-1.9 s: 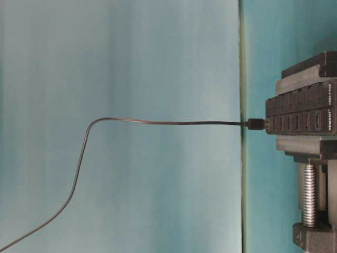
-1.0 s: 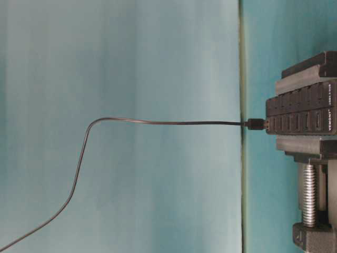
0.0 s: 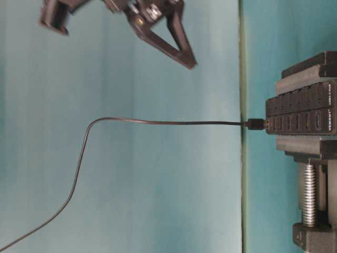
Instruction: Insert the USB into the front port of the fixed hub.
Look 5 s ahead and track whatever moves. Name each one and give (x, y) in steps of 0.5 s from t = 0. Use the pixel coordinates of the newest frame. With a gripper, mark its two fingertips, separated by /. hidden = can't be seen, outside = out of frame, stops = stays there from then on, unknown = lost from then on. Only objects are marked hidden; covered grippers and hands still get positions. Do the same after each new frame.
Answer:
black USB plug: (257, 124) (257, 124) (257, 124) (257, 124) (257, 124) (257, 124) (257, 124) (257, 124) (257, 124) (256, 125) (246, 122)
black robot gripper: (193, 66)/(195, 66) (219, 87)/(220, 87) (236, 101)/(237, 100) (240, 103)/(240, 103) (250, 109)/(239, 110) (257, 119)/(239, 118) (254, 126)/(241, 123) (252, 127)/(242, 125) (250, 128)/(244, 127) (249, 129)/(247, 127) (239, 126)/(238, 124)

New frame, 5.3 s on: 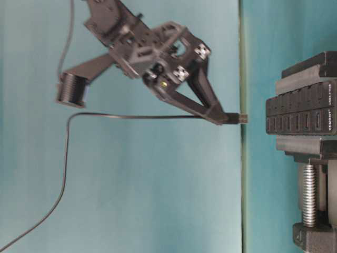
black USB plug: (232, 119) (209, 122) (233, 120) (257, 118) (277, 117) (282, 118) (293, 123) (292, 123) (295, 123) (299, 122) (300, 121)
black robot gripper: (224, 122)/(224, 120) (197, 124)/(197, 123) (220, 124)/(219, 122) (242, 123)/(241, 121) (260, 122)/(258, 121) (267, 124)/(264, 123) (277, 130)/(275, 128) (277, 130)/(275, 128) (280, 129)/(277, 127) (284, 129)/(282, 126) (285, 127)/(283, 125)

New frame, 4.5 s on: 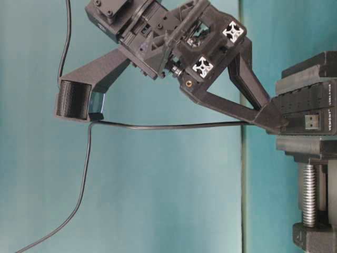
black robot gripper: (284, 129)/(282, 126) (285, 127)/(282, 125) (286, 125)/(283, 124) (287, 122)/(285, 121) (287, 133)/(284, 131) (286, 133)/(283, 132) (286, 125)/(284, 124) (289, 121)/(286, 120) (291, 118)/(289, 118) (294, 121)/(291, 120) (296, 123)/(293, 122)

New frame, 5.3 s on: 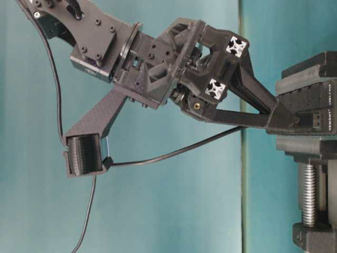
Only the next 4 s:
black robot gripper: (296, 124)/(294, 123) (302, 125)/(300, 124) (302, 125)/(299, 124) (299, 125)/(290, 122) (278, 116)/(260, 114) (259, 86)/(240, 89) (245, 51)/(227, 55) (227, 20)/(210, 21) (216, 2)/(200, 0)

